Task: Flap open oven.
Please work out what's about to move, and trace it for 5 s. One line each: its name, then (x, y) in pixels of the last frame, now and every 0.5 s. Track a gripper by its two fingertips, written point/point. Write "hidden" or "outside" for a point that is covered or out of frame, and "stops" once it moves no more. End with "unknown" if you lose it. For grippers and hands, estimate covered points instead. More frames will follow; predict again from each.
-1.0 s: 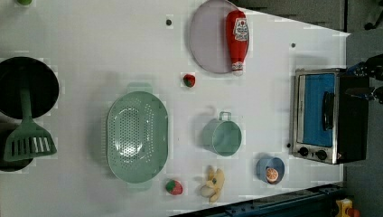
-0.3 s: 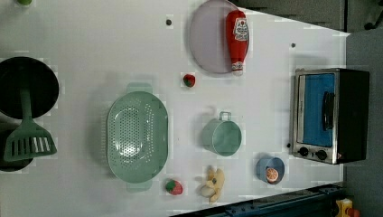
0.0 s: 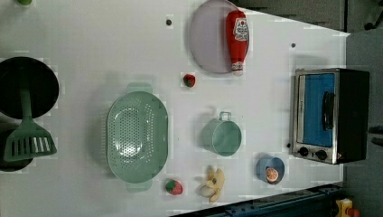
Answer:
blue toaster oven door: (317, 110) (317, 110) (317, 110) (317, 110) (317, 110) (317, 110) (317, 110) (313, 110) (306, 110) (298, 110) (288, 110)
robot gripper: (367, 128)/(367, 140) (348, 132)/(350, 137) (349, 121)/(350, 124) (342, 118)/(342, 122) (334, 116)/(334, 119) (330, 114)/(330, 117) (329, 112)/(329, 115) (321, 109)/(321, 113) (305, 107)/(305, 111) (289, 109)/(289, 112) (270, 112)/(270, 115)

